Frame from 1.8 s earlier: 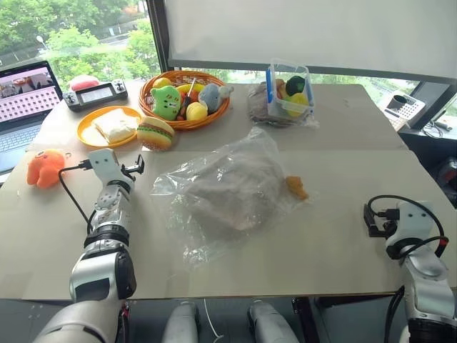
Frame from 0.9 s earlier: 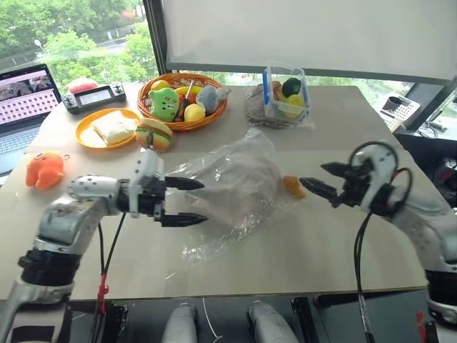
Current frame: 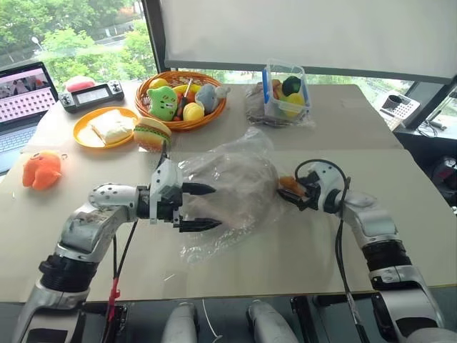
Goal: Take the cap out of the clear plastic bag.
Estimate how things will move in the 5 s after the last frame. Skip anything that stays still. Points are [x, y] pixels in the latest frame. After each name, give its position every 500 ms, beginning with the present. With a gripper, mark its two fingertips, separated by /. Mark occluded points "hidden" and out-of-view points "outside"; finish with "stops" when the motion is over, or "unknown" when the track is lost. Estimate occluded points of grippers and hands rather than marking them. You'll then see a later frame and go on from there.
clear plastic bag: [223, 193] [222, 191] [227, 191] [232, 190] [235, 190] [238, 191] [240, 191] [228, 187] [216, 183] [207, 180] [205, 176]
beige cap: [226, 194] [226, 193] [228, 195] [230, 196] [233, 197] [235, 197] [237, 197] [226, 192] [215, 187] [207, 184] [207, 181]
toy fried chicken drumstick: [291, 186] [293, 185] [329, 182] [364, 179] [374, 179] [376, 181] [378, 183] stops
toy hamburger: [152, 134] [153, 134] [153, 134] [153, 134] [156, 134] [159, 134] [162, 134] stops
left gripper: [216, 190]/[222, 222] [217, 186]/[231, 216] [219, 189]/[233, 219] [220, 192]/[235, 223] [222, 197]/[235, 228] [224, 203]/[234, 236] [228, 209]/[236, 242] [212, 206]/[216, 228] [197, 204]/[196, 215] [186, 200]/[182, 207] [194, 186]/[188, 208]
right gripper: [276, 190]/[296, 179] [284, 187]/[295, 179] [323, 183]/[333, 176] [361, 179]/[370, 173] [350, 200]/[363, 189] [318, 236]/[331, 217] [293, 262]/[307, 237] [290, 260]/[306, 235] [288, 257]/[305, 234] [285, 256]/[303, 234] [284, 253]/[301, 231]

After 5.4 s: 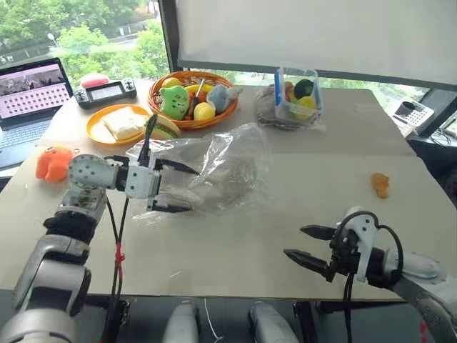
clear plastic bag: [204, 173] [204, 175] [208, 176] [207, 179] [199, 180] [186, 182] [180, 188] [174, 194] [168, 195] stops
beige cap: [207, 178] [207, 177] [209, 177] [209, 179] [203, 181] [189, 183] [182, 186] [175, 189] [169, 189] [165, 188] [162, 188]
toy fried chicken drumstick: [380, 184] [380, 186] [384, 189] [384, 191] [379, 189] [380, 191] [386, 193] [392, 194] [389, 191] [386, 189] [385, 189]
toy hamburger: [163, 133] [163, 133] [169, 133] [171, 137] [166, 138] [161, 137] [165, 134] [169, 131] [166, 131] [164, 131] [162, 132]
left gripper: [200, 174]/[193, 209] [225, 193]/[221, 218] [258, 206]/[259, 217] [270, 213]/[273, 218] [264, 215]/[266, 219] [245, 226]/[245, 229] [203, 225]/[202, 236] [162, 225]/[159, 243] [185, 210]/[192, 237] [207, 204]/[222, 232] [202, 217]/[217, 243]
right gripper: [283, 250]/[299, 229] [288, 249]/[305, 228] [294, 248]/[313, 227] [298, 246]/[319, 228] [303, 246]/[327, 230] [308, 244]/[333, 229] [299, 240]/[322, 224] [290, 236]/[311, 219] [287, 236]/[306, 218] [284, 235]/[302, 217] [281, 232]/[300, 214]

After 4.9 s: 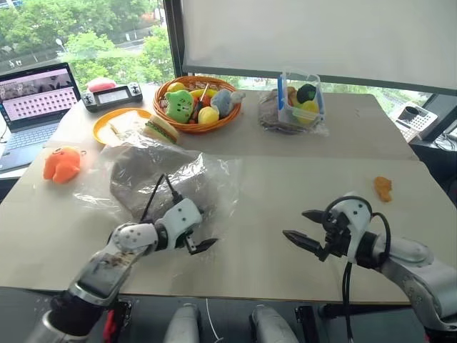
clear plastic bag: [164, 194] [166, 195] [164, 196] [163, 195] [164, 195] [152, 198] [136, 195] [132, 191] [135, 191] [138, 190] [136, 184]
beige cap: [161, 186] [163, 189] [161, 189] [160, 189] [163, 189] [151, 189] [136, 185] [131, 183] [134, 183] stops
left gripper: [204, 211]/[218, 239] [200, 226]/[209, 254] [199, 230]/[201, 262] [194, 229]/[196, 255] [195, 239]/[195, 243] [167, 248]/[165, 252] [129, 247]/[125, 251] [130, 231]/[132, 240] [153, 214]/[165, 231] [171, 195]/[191, 217] [171, 186]/[182, 198]
right gripper: [282, 231]/[301, 213] [279, 232]/[298, 215] [278, 233]/[298, 216] [282, 234]/[302, 218] [283, 234]/[304, 218] [280, 232]/[301, 217] [269, 230]/[288, 213] [262, 228]/[280, 211] [259, 228]/[276, 210] [257, 229]/[273, 210] [246, 226]/[262, 206]

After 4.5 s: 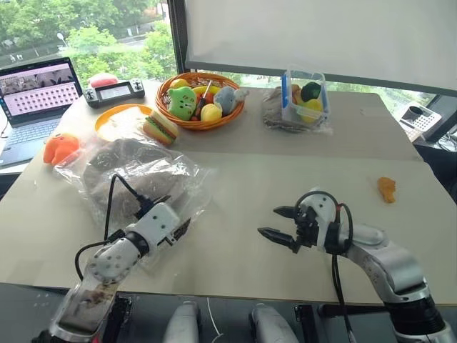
clear plastic bag: [138, 190] [136, 184] [134, 179] [148, 181] [161, 184] [158, 183] [155, 183] [158, 186] [164, 188] [167, 193] [191, 198]
beige cap: [136, 182] [136, 181] [137, 181] [150, 184] [164, 186] [161, 186] [161, 186] [180, 192] [225, 198] [286, 174] [303, 134]
toy hamburger: [160, 129] [159, 128] [159, 128] [162, 129] [167, 130] [165, 130] [163, 131] [165, 131] [167, 130] stops
left gripper: [171, 195]/[191, 217] [171, 186]/[182, 198] [170, 177]/[172, 179] [185, 168]/[187, 170] [201, 164]/[204, 167] [205, 164]/[207, 167] [210, 166]/[212, 168] [212, 171]/[214, 174] [212, 181]/[213, 184] [217, 196]/[217, 199] [227, 226]/[226, 231]
right gripper: [257, 229]/[273, 210] [246, 226]/[262, 206] [236, 223]/[251, 202] [201, 208]/[217, 187] [179, 198]/[193, 178] [177, 193]/[189, 179] [184, 188]/[190, 180] [207, 185]/[209, 182] [253, 186]/[255, 184] [342, 175]/[344, 172] [350, 148]/[353, 145]

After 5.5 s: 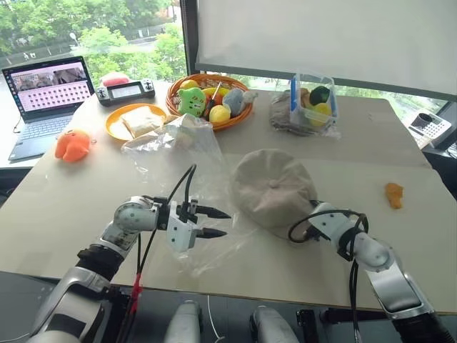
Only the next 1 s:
left gripper: [231, 217]/[227, 233] [222, 208]/[220, 240] [192, 172]/[207, 186]
right gripper: [307, 204]/[310, 200] [311, 221]/[332, 203] [338, 194]/[361, 182]

